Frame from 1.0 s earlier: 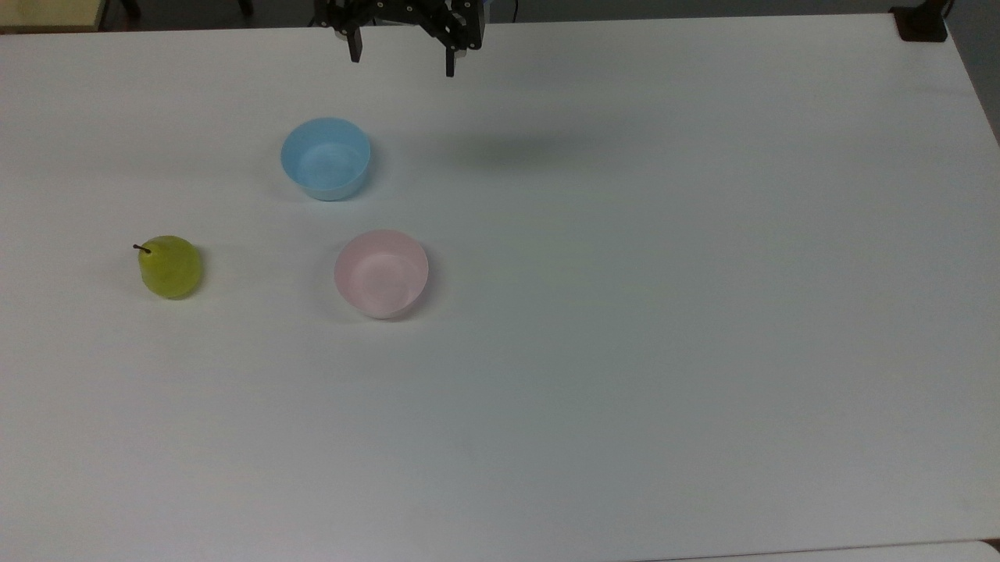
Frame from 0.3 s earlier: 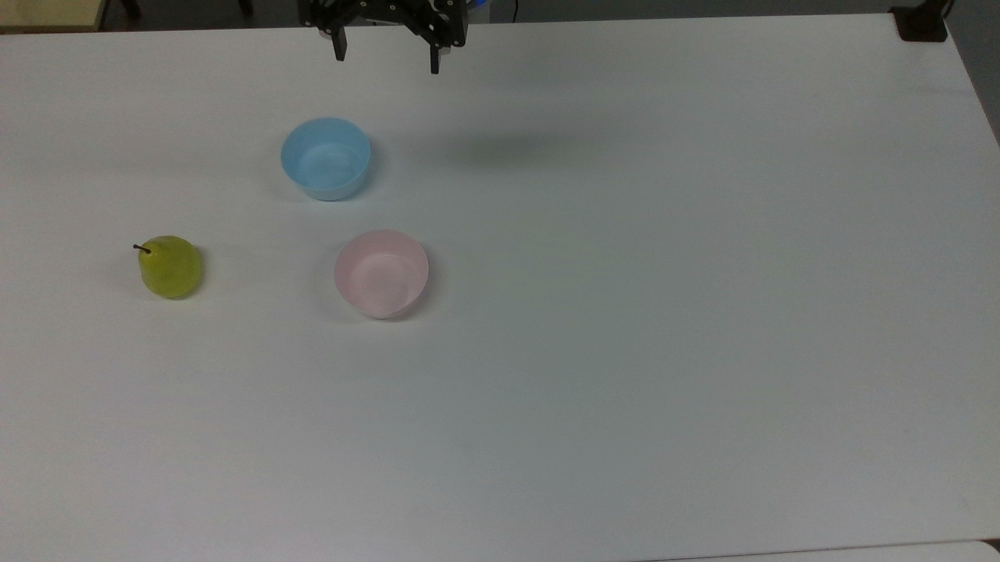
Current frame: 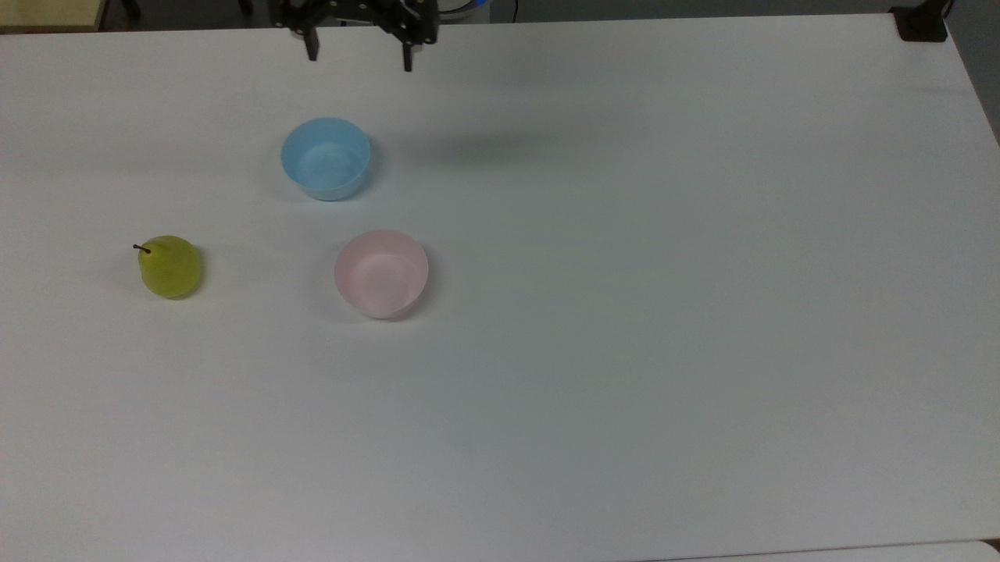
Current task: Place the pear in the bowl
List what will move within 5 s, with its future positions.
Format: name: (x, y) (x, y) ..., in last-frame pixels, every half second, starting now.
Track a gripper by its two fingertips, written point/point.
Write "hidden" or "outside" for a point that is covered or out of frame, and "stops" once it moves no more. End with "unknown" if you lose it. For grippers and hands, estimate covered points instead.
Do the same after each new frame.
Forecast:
green pear: (170, 267) (170, 267) (170, 267) (170, 267) (170, 267) (170, 268) (173, 267) (287, 263) (360, 263) (383, 270) (393, 270)
gripper: (314, 55)/(399, 64) (221, 96)/(305, 105) (145, 162)/(224, 175) (135, 212)/(207, 223) (140, 251)/(210, 261) (142, 272)/(199, 280) (139, 273)/(195, 280) (258, 267)/(314, 274) (341, 268)/(395, 277) (356, 274)/(409, 282) (346, 272)/(417, 283)

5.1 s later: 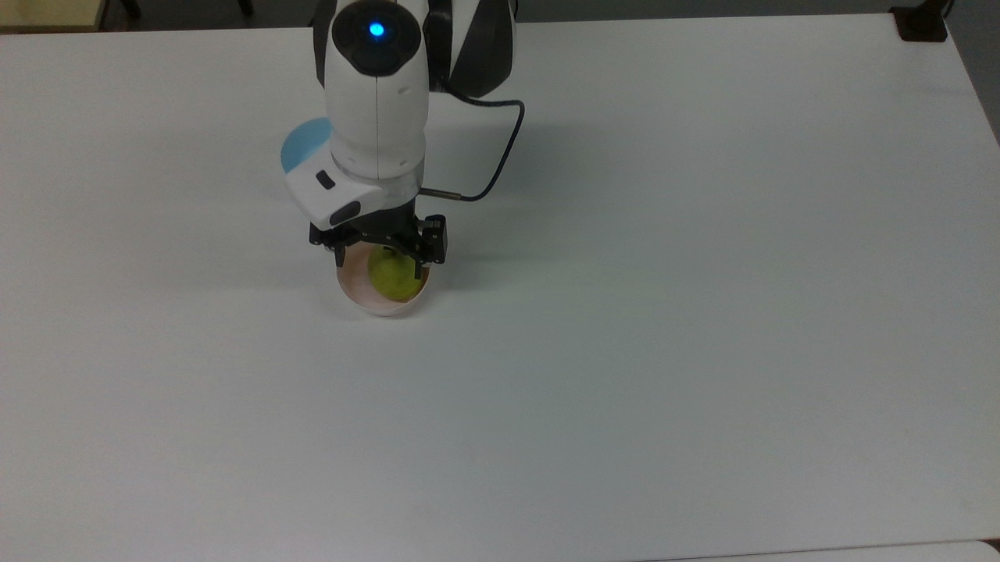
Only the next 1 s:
gripper: (344, 266)/(415, 278) (339, 190)/(418, 204) (362, 64)/(447, 77)

